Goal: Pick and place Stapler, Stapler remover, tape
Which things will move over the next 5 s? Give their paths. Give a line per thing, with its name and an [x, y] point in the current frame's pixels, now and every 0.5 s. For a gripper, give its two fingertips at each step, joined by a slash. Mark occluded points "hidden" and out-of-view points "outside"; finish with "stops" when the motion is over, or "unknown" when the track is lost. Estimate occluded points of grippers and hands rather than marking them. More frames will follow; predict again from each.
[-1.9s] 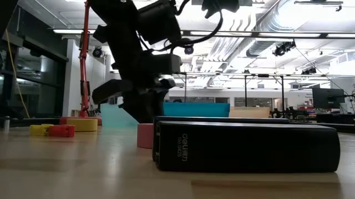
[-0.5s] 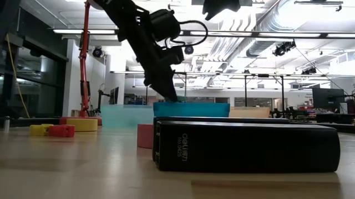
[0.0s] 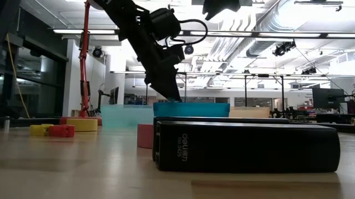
yellow tape roll: [82, 125] [82, 125] [82, 125] [82, 125] [82, 125] [94, 111] [113, 78] [136, 24] hidden hidden hidden
robot's left gripper: [173, 100]/[178, 99] [160, 100]/[165, 99] [122, 100]/[124, 101] [85, 112]/[88, 114] [77, 120]/[80, 120] [73, 124]/[74, 124] [118, 82]/[118, 81] [143, 2]/[144, 1] outside stops
robot's right gripper: [203, 15]/[206, 20] [203, 16]/[206, 20] [204, 16]/[206, 20] [203, 16]/[206, 20] [203, 15]/[205, 19] [203, 16]/[205, 20] [198, 16]/[201, 20] outside outside outside outside

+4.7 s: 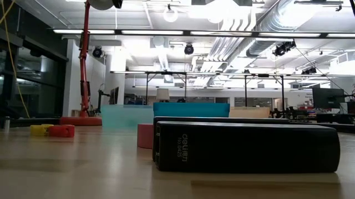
yellow tape roll: hidden hidden hidden hidden [180, 33] [210, 64] [220, 98] hidden hidden hidden hidden
robot's left gripper: outside outside outside outside [141, 12]/[142, 1] [139, 16]/[141, 6] [135, 23]/[137, 13] [132, 27]/[135, 18] [127, 34]/[130, 24] [126, 34]/[129, 24] [124, 33]/[125, 21]
robot's right gripper: outside outside outside outside [174, 29]/[175, 30] [203, 63]/[204, 63] [213, 97]/[214, 97] [219, 112]/[219, 113] [223, 114]/[225, 114] [223, 114]/[226, 114] [219, 99]/[225, 100]

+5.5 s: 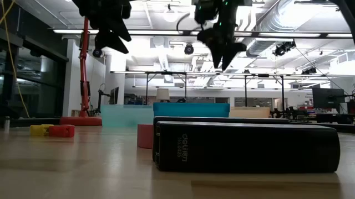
red tape roll: [159, 136] [159, 136] [159, 136] [159, 136] [159, 136] [159, 136] [154, 136] [157, 118] [165, 49] hidden hidden
robot's left gripper: [127, 53]/[130, 42] [130, 69]/[131, 59] [145, 85]/[145, 77] [156, 100]/[155, 93] [161, 113]/[158, 105] [163, 118]/[159, 114] [160, 132]/[155, 131] [157, 129]/[157, 129] [172, 44]/[173, 43] outside outside
robot's right gripper: [217, 69]/[223, 71] [218, 46]/[224, 48] [222, 27]/[228, 29] [233, 11]/[239, 14] [235, 12]/[241, 14] [235, 12]/[241, 14] [235, 11]/[241, 15] [235, 11]/[241, 15] [220, 2]/[225, 7] outside outside

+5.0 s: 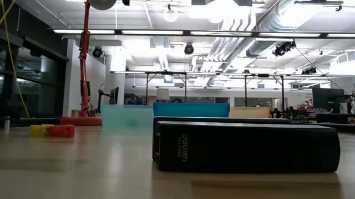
red tape roll: hidden hidden hidden hidden [192, 21] [208, 65] hidden hidden hidden hidden hidden
robot's left gripper: outside outside outside outside outside [146, 1]/outside [141, 14]/[143, 8] [139, 19]/[141, 12] [138, 20]/[140, 14] [105, 40]/[108, 33] [79, 51]/[82, 43]
robot's right gripper: outside outside outside outside [186, 16]/[186, 17] [198, 60]/[199, 61] [214, 102]/[214, 102] [221, 114]/[222, 114] [219, 114]/[224, 114] [214, 89]/[219, 90] [207, 58]/[211, 60]

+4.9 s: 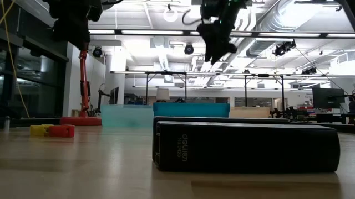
robot's left gripper: [84, 50]/[88, 42] [37, 61]/[40, 52] outside outside outside outside [69, 8]/[69, 5] outside outside outside outside
robot's right gripper: [207, 63]/[211, 65] [208, 42]/[212, 45] [209, 39]/[213, 42] [209, 38]/[212, 41] [209, 38]/[212, 41] [209, 38]/[212, 41] [195, 21]/[196, 26] outside outside outside outside

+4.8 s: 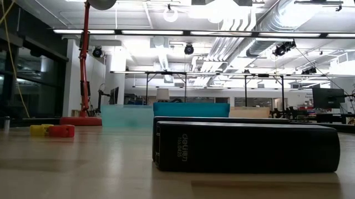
black tape roll: hidden hidden [191, 34] [198, 90] hidden hidden hidden hidden hidden hidden hidden
robot's left gripper: outside outside [142, 11]/outside [139, 17]/outside [128, 33]/[136, 15] [117, 47]/[126, 32] [110, 52]/[118, 37] [101, 57]/[106, 45] [101, 56]/[101, 44] [100, 55]/[97, 42] [98, 56]/[94, 43]
robot's right gripper: outside outside [190, 41]/[191, 41] [199, 93]/[199, 93] [204, 115]/[205, 115] [207, 117]/[209, 117] [212, 103]/[216, 105] [209, 63]/[212, 67] [215, 36]/[215, 44] outside/[219, 24] [246, 24]/[226, 62]

